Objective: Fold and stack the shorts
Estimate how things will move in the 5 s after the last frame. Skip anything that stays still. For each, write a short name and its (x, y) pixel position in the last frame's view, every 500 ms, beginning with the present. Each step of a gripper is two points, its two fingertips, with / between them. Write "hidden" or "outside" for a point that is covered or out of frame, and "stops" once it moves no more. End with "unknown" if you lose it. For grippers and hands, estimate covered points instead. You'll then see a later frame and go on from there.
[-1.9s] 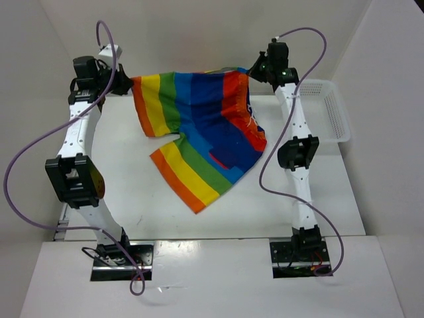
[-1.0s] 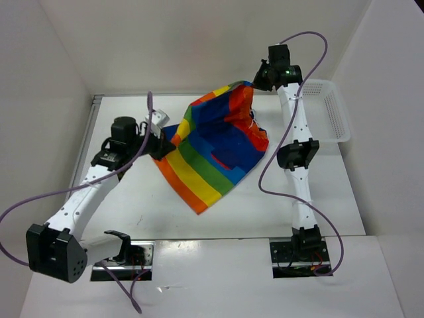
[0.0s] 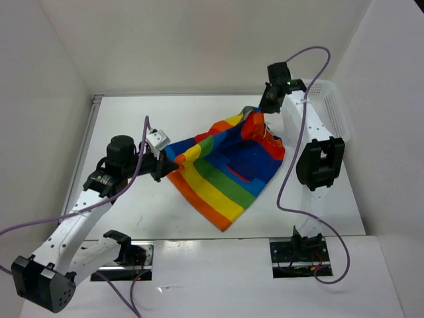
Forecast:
rainbow striped shorts: (225, 166) (228, 173) (228, 179) (229, 181) (228, 182) (227, 181) (211, 170) stops
robot's left gripper: (179, 166)/(179, 166) (181, 175)/(181, 175) (183, 190)/(185, 211) (182, 180)/(187, 188) (173, 166)/(184, 175) (172, 166)/(183, 175) (165, 162)/(177, 170) (153, 165)/(160, 168) (146, 183)/(162, 187) (152, 182)/(160, 184) (157, 170)/(157, 170)
robot's right gripper: (264, 111)/(264, 111) (272, 118)/(272, 118) (284, 126)/(297, 136) (253, 168)/(257, 170) (248, 196)/(255, 203) (243, 213)/(251, 221) (201, 212)/(202, 212) (197, 192)/(208, 195) (223, 188)/(243, 195) (242, 172)/(263, 180) (252, 168)/(269, 179)

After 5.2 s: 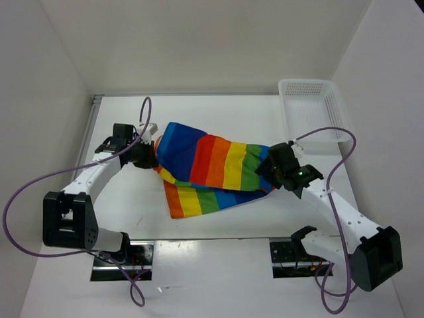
rainbow striped shorts: (211, 171) (211, 171) (211, 170) (215, 163) (217, 166) (223, 173) (220, 175) (221, 177) (213, 175) (200, 171) (198, 170)
robot's left gripper: (158, 165)/(158, 165) (161, 161)/(161, 161) (162, 161)/(162, 161) (162, 132)/(162, 132) (173, 160)/(173, 160) (179, 205)/(183, 210) (181, 188)/(184, 191) (177, 174)/(188, 181) (163, 170)/(174, 173) (132, 145)/(147, 145) (150, 154)/(162, 157)
robot's right gripper: (257, 171)/(267, 179) (253, 185)/(262, 198) (260, 185)/(261, 188) (255, 126)/(255, 126) (269, 125)/(269, 125) (285, 154)/(287, 157) (284, 152)/(285, 152) (278, 161)/(294, 174) (268, 168)/(272, 171) (216, 175)/(222, 176) (252, 144)/(269, 154)

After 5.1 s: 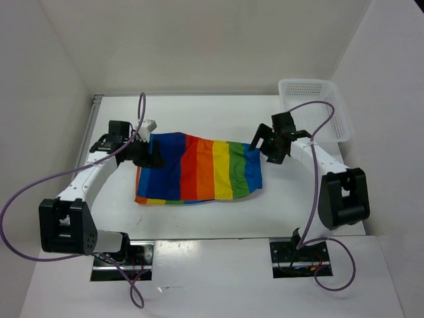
rainbow striped shorts: (197, 170) (197, 170) (197, 169) (208, 164) (213, 164) (217, 165) (208, 166) (204, 167) (201, 166) (196, 166) (191, 166)
robot's left gripper: (155, 162)/(165, 165) (159, 175)/(169, 177) (155, 173)/(166, 175) (147, 161)/(159, 163) (158, 170)/(159, 170) (180, 174)/(180, 174) (181, 175)/(181, 175) (175, 174)/(175, 174) (164, 160)/(164, 160) stops
robot's right gripper: (250, 150)/(267, 160) (244, 163)/(254, 168) (255, 161)/(255, 161) (266, 151)/(266, 151) (268, 154)/(268, 154) (272, 151)/(272, 151) (214, 142)/(214, 142) (204, 151)/(204, 151) (203, 151)/(203, 151) (197, 147)/(197, 147) (175, 155)/(175, 155)

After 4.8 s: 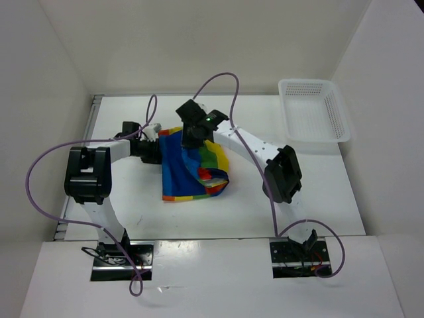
rainbow striped shorts: (192, 166) (190, 167) (189, 166) (190, 166) (190, 164) (185, 162) (182, 162) (181, 163) (181, 164) (180, 163) (177, 162)
robot's left gripper: (165, 163)/(165, 163) (165, 163)/(165, 163) (153, 159)/(161, 159) (169, 154)/(176, 156) (175, 162)/(178, 163) (169, 144)/(169, 144) (161, 153)/(162, 153) (152, 151)/(163, 153) (150, 139)/(155, 140) (164, 151)/(164, 151) (153, 129)/(169, 132)
robot's right gripper: (185, 148)/(185, 148) (160, 159)/(171, 158) (196, 152)/(196, 152) (210, 152)/(221, 153) (219, 150)/(230, 152) (221, 155)/(233, 157) (208, 164)/(208, 164) (195, 179)/(195, 179) (194, 172)/(196, 172) (202, 150)/(213, 150) (226, 128)/(248, 132)

